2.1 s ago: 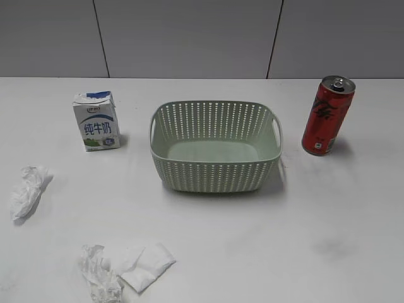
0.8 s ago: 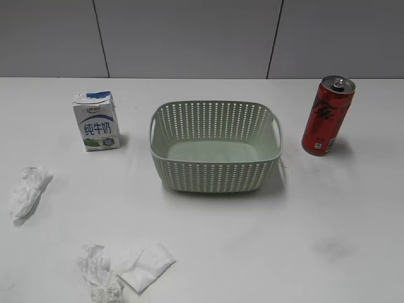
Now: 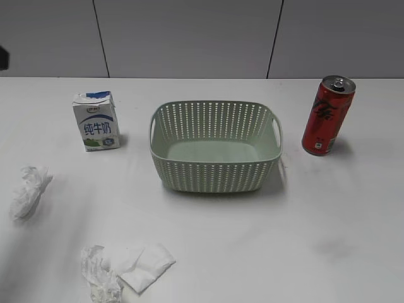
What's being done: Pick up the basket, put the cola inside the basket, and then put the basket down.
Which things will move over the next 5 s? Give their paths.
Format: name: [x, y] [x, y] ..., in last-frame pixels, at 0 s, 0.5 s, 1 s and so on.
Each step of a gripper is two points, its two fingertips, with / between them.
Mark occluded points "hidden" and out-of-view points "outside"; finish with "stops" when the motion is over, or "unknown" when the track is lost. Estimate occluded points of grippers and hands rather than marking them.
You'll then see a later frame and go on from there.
green plastic basket: [216, 146] [216, 146] [216, 146] [216, 146] [210, 143] [180, 162] [179, 159] [179, 160] stops
robot's left gripper: outside/[4, 64] [100, 71]/[133, 74] [135, 130]/[164, 133] [150, 140]/[162, 141] [148, 134]/[148, 134] [115, 153]/[115, 153] [114, 153]/[114, 153] [114, 153]/[114, 153] [113, 154]/[113, 154] [115, 158]/[115, 158] [113, 160]/[113, 160]
robot's right gripper: outside outside outside outside outside outside [384, 25]/outside [340, 87]/[374, 83] [352, 65]/[386, 61] outside outside

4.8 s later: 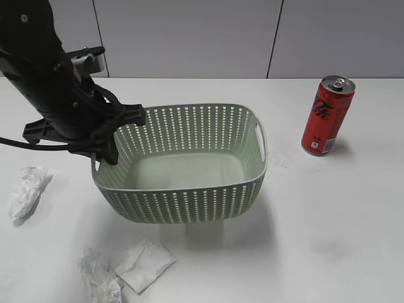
green plastic basket: [181, 163] [179, 164] [179, 164] [178, 164] [176, 162] [172, 160] [174, 160] [194, 163] [212, 161] [226, 157] [222, 145]
red cola can: [328, 116] [328, 116] [328, 116] [328, 116] [328, 116] [328, 116] [332, 116] [348, 87] [304, 123] [265, 152] [261, 140]
robot's left gripper: [113, 159]/[113, 159] [113, 160]/[113, 160] [113, 161]/[113, 161] [111, 160]/[111, 160] [107, 158]/[107, 158] [107, 153]/[107, 153] [109, 153]/[109, 153] [131, 152]/[131, 152] [164, 140]/[164, 140] [166, 148]/[166, 148] [155, 139]/[155, 139]
robot's right gripper: outside outside outside outside [400, 27]/outside [328, 76]/[366, 72] [320, 101]/[352, 97] [338, 75]/[367, 69] [265, 51]/[296, 38] [254, 142]/[284, 125] [300, 39]/[339, 30]

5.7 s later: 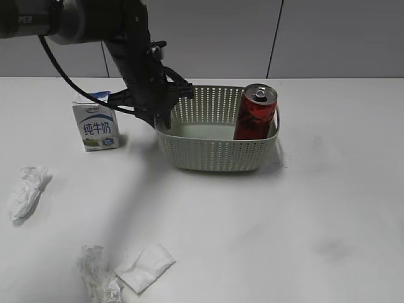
robot's left gripper: [161, 126]/[168, 125] [119, 75]/[158, 72] outside outside outside stops

